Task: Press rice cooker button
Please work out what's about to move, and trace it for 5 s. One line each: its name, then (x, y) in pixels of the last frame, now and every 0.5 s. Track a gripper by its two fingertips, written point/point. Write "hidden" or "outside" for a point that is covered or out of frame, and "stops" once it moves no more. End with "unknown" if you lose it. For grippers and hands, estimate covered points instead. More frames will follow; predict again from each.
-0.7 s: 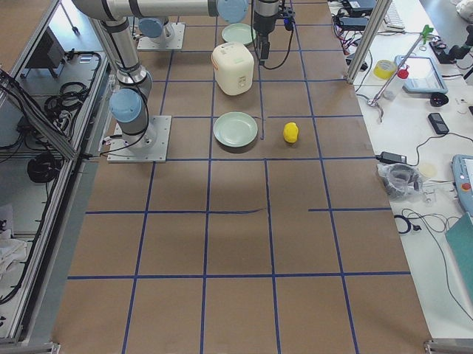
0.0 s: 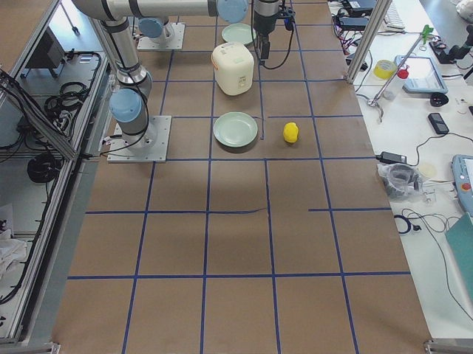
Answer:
black robot gripper: (262, 62)/(264, 62) (262, 62)/(264, 62) (261, 61)/(263, 61) (256, 56)/(258, 56) (252, 52)/(253, 52) (248, 50)/(249, 50) (245, 52)/(246, 52) (242, 54)/(244, 54) (240, 57)/(242, 57) stops

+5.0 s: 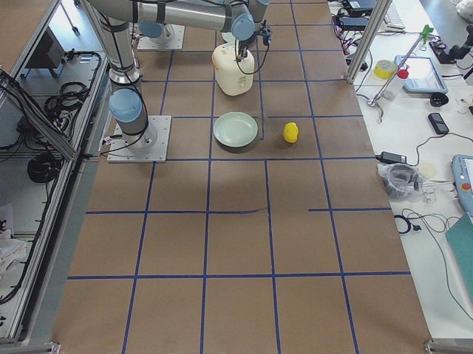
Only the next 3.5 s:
cream rice cooker lid: (232, 55) (229, 44) (226, 33) stops
black robot gripper: (239, 60)/(240, 60) (246, 50)/(247, 50) (253, 40)/(254, 40) (260, 45)/(261, 45) (266, 55)/(268, 55) (265, 57)/(267, 57) stops

